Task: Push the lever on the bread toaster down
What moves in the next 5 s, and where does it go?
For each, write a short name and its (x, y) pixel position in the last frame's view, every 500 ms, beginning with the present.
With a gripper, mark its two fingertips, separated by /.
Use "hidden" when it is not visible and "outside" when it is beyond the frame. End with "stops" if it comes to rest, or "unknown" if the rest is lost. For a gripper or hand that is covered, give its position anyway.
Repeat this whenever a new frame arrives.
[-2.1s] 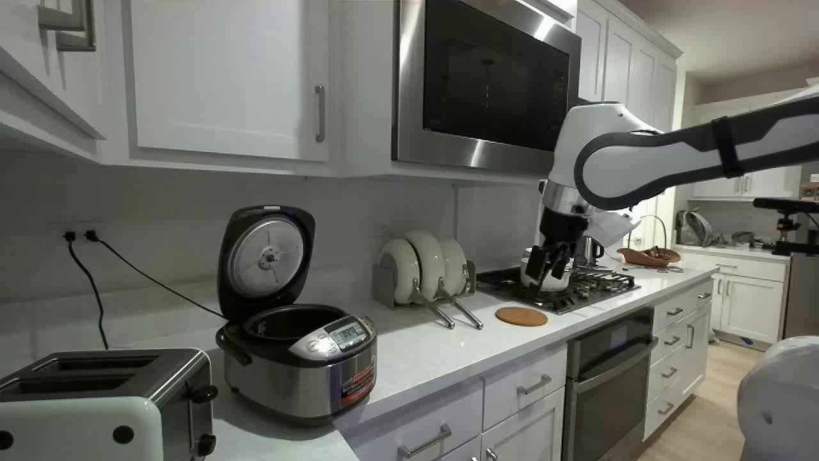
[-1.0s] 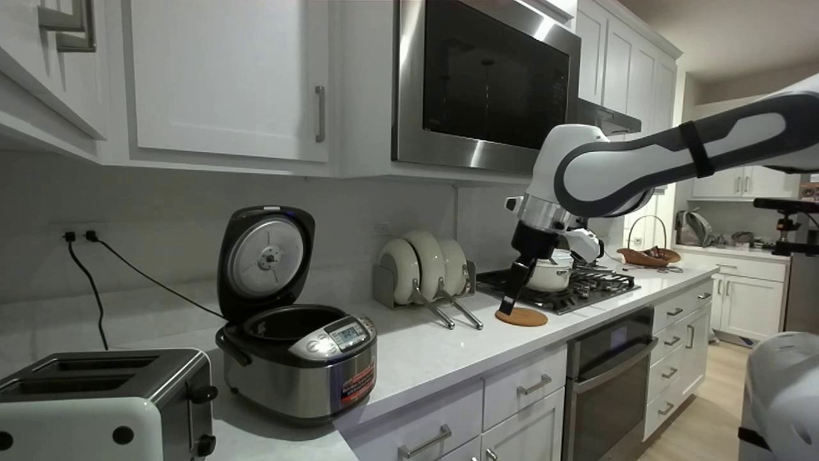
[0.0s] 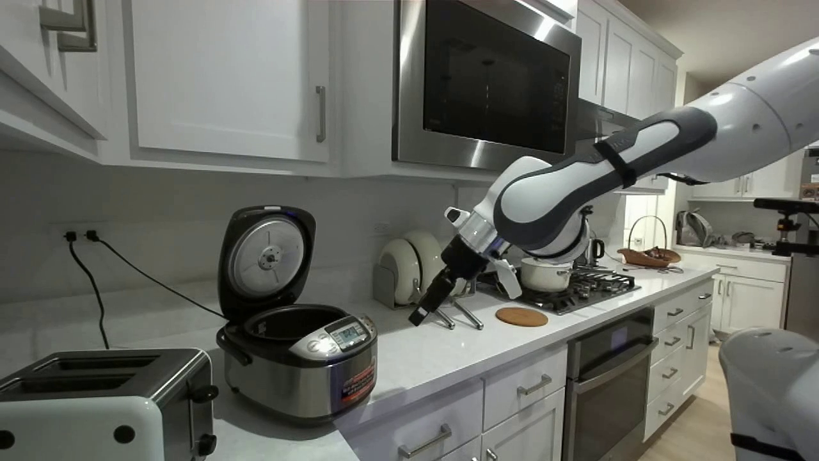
gripper: (421, 305)/(413, 321) (386, 302)/(376, 316) (349, 307)/(340, 323) (310, 315)/(299, 336) (277, 320)/(263, 342) (248, 326)/(240, 339) (235, 341)/(235, 341) (217, 362)/(217, 362) (211, 377)/(211, 377) (210, 383)/(210, 383) (208, 389)/(208, 389)

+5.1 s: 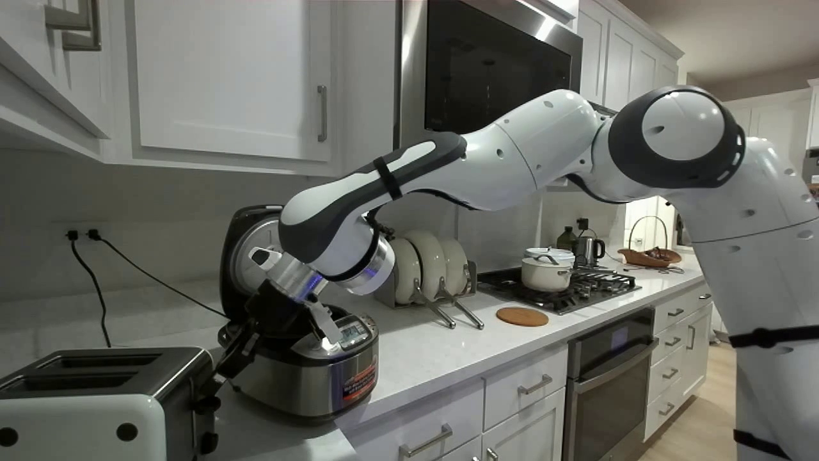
black toaster lever: (207, 405) (207, 414) (207, 420) (207, 424) (207, 428) (207, 431) (207, 435) (212, 441) (212, 442) (208, 439) (205, 437)
gripper: (208, 391)/(208, 392) (208, 400)/(207, 400) (207, 406)/(207, 406) (207, 410)/(207, 411) (207, 415)/(207, 415) (207, 418)/(207, 419) (207, 424)/(207, 424) (208, 430)/(208, 430) (217, 434)/(216, 434) (221, 434)/(217, 452) (236, 390)/(232, 423)

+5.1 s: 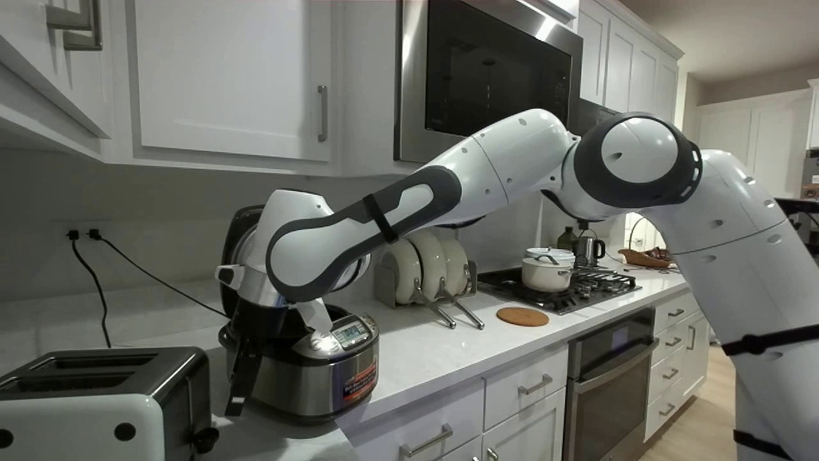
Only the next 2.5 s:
gripper: (236, 381)/(233, 414) (252, 332)/(250, 358) (283, 301)/(282, 318) (321, 268)/(317, 274) stops

